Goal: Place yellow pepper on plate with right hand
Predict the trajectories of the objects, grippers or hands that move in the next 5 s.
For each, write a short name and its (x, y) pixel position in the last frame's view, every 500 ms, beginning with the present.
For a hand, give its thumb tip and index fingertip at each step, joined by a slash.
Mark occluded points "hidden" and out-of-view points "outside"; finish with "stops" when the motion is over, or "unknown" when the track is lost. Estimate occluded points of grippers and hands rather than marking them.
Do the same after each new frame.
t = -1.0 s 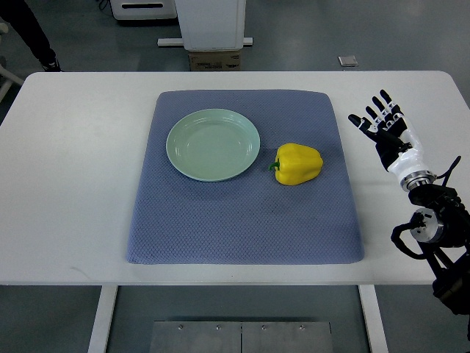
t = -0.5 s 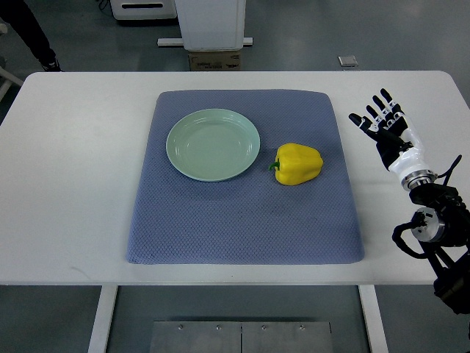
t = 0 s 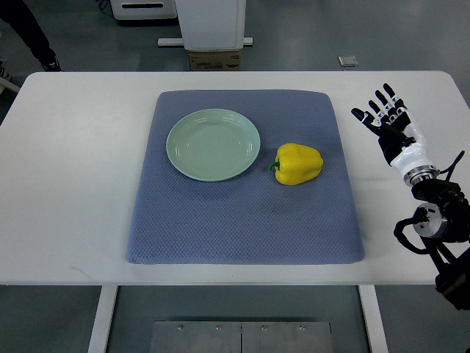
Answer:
yellow bell pepper: (297, 164) (297, 164) (297, 164) (297, 164) (297, 164) (297, 164) (297, 164) (296, 164) (294, 165) (293, 136) (270, 134)
right robot hand: (352, 110)/(370, 101) (355, 106)/(372, 97) (358, 105)/(375, 94) (358, 109)/(378, 81) (338, 123)/(358, 67) (304, 159)/(308, 92) (287, 179)/(282, 112) (282, 182)/(276, 126) (280, 179)/(274, 143) (278, 149)/(272, 118) (256, 148)/(249, 116)

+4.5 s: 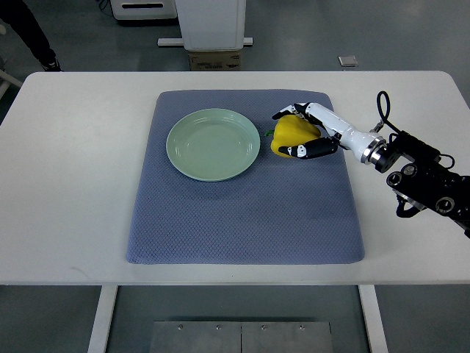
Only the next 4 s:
yellow bell pepper: (295, 136) (272, 134) (249, 133) (226, 131) (232, 138) (221, 143) (219, 146) stops
right robot hand: (280, 149)/(273, 118) (257, 148)/(250, 116) (234, 146)/(227, 115) (212, 145)/(204, 114) (216, 150)/(211, 121) (220, 158)/(215, 104) (219, 144)/(222, 82) (244, 116)/(262, 64) (278, 104)/(306, 62)

